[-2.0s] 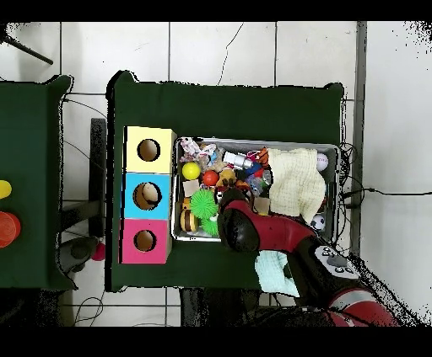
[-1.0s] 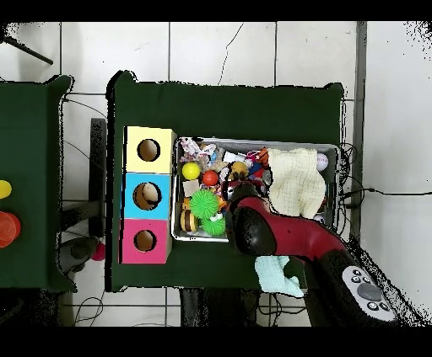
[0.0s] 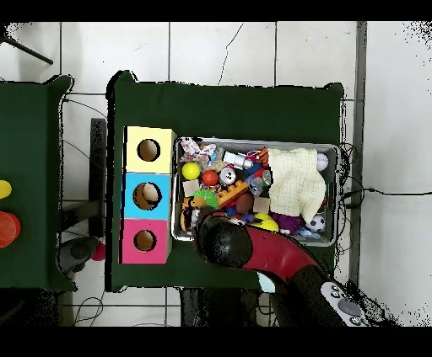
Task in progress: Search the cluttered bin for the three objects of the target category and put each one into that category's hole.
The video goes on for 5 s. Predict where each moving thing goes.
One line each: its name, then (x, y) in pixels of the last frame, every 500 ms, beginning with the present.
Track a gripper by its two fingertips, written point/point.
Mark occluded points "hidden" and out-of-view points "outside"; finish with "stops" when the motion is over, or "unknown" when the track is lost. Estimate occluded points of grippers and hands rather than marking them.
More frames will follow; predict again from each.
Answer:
tan plush animal toy: (198, 203) (174, 235) (150, 253) (141, 252) (140, 254) (137, 260) (134, 267) (133, 267) (136, 264) (139, 261) (141, 258)
gripper: (204, 204)/(204, 204) (179, 239)/(179, 239) (159, 250)/(159, 250) (144, 254)/(144, 254) (142, 255)/(142, 255) (138, 263)/(138, 263) (136, 269)/(136, 269) (135, 271)/(135, 271) (140, 267)/(140, 267) (142, 265)/(142, 265) (144, 263)/(144, 263)

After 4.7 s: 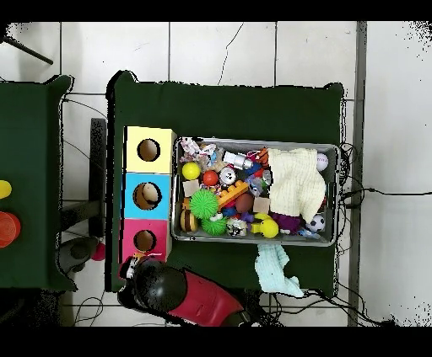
tan plush animal toy: (139, 261) (142, 257) (142, 252) (142, 248) (141, 247) stops
gripper: (142, 264)/(142, 264) (145, 260)/(145, 260) (145, 255)/(145, 255) (145, 251)/(145, 251) (143, 250)/(143, 250) (142, 250)/(143, 251) (134, 250)/(149, 252) (133, 252)/(147, 254) (136, 249)/(150, 251) (145, 243)/(145, 243) (147, 243)/(147, 243)

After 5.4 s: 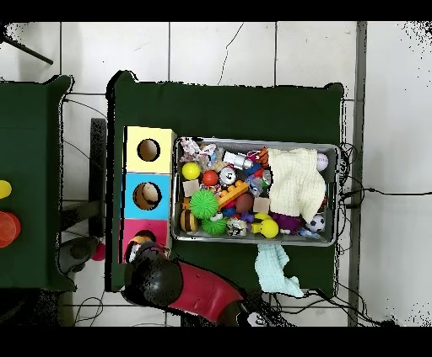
gripper: (147, 245)/(147, 245) (146, 246)/(146, 246) (147, 246)/(147, 246) (145, 246)/(145, 246) (147, 242)/(147, 242) (160, 230)/(160, 230) (177, 218)/(177, 218) (206, 213)/(206, 213) (227, 210)/(227, 210) (237, 202)/(237, 202) (243, 185)/(243, 185)

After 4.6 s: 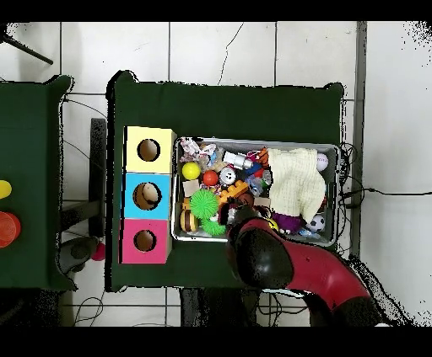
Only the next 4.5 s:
gripper: (239, 198)/(239, 198) (244, 183)/(244, 183) (260, 178)/(260, 178) (282, 170)/(282, 170) (281, 157)/(281, 157) (263, 161)/(263, 161) (263, 164)/(263, 164) (267, 167)/(267, 167) (265, 163)/(265, 163) (262, 164)/(262, 164)

